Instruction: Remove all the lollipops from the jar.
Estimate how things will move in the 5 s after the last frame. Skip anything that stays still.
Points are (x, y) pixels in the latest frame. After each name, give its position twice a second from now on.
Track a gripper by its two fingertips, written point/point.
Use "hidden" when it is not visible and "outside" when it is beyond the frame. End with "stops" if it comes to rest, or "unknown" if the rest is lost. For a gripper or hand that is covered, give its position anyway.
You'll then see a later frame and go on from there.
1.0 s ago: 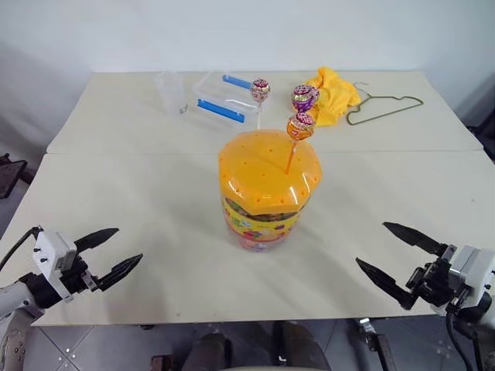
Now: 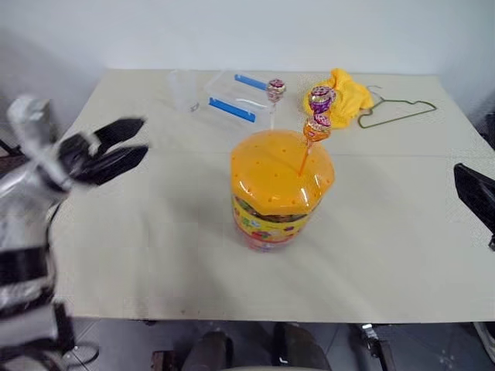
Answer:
pink lollipop with white stick: (275, 100) (267, 98) (273, 83) (110, 164) (91, 225) (76, 247) (67, 251) stops
orange lollipop: (313, 138) (306, 135) (310, 140) (295, 138) (308, 139) (308, 141) (306, 141) (327, 125) (376, 133) (422, 226) (415, 236)
purple lollipop: (319, 111) (311, 107) (318, 108) (300, 107) (311, 109) (311, 110) (307, 110) (310, 110) (310, 110) (304, 109) (308, 109)
left gripper: (145, 120)/(148, 147) (255, 93)/(261, 109) (277, 91)/(278, 94) (119, 164)/(120, 167) (103, 223)/(105, 226) (99, 221)/(113, 237) (148, 178)/(157, 213) (171, 163)/(176, 206) (182, 163)/(184, 210) (197, 177)/(196, 227) (183, 165)/(185, 212)
right gripper: (492, 128)/(456, 165) (444, 127)/(417, 169) (439, 128)/(408, 169) (405, 146)/(380, 195) (383, 166)/(367, 214) (358, 167)/(348, 216) (301, 157)/(295, 207) (306, 135)/(300, 162) (367, 145)/(364, 150) (424, 230)/(422, 233) (369, 165)/(363, 182)

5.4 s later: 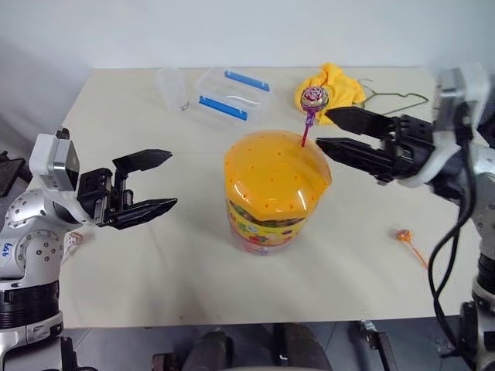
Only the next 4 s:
purple lollipop: (312, 110) (310, 113) (400, 104) (440, 200) (435, 237) (440, 246) (440, 247) (438, 244) (435, 242)
green lollipop: hidden hidden (336, 117) (318, 113) (315, 113) (326, 114) (326, 114) (352, 90) (444, 190)
left gripper: (172, 155)/(177, 199) (169, 154)/(176, 199) (181, 159)/(185, 207) (193, 169)/(193, 221) (185, 165)/(186, 217) (154, 153)/(153, 193) (150, 158)/(149, 197) (166, 153)/(165, 206) (172, 185)/(168, 239)
right gripper: (325, 113)/(316, 141) (300, 130)/(295, 142) (389, 124)/(387, 128) (441, 211)/(439, 214) (441, 203)/(421, 225) (363, 140)/(350, 172) (316, 114)/(306, 142) (335, 100)/(333, 104) (441, 195)/(438, 198)

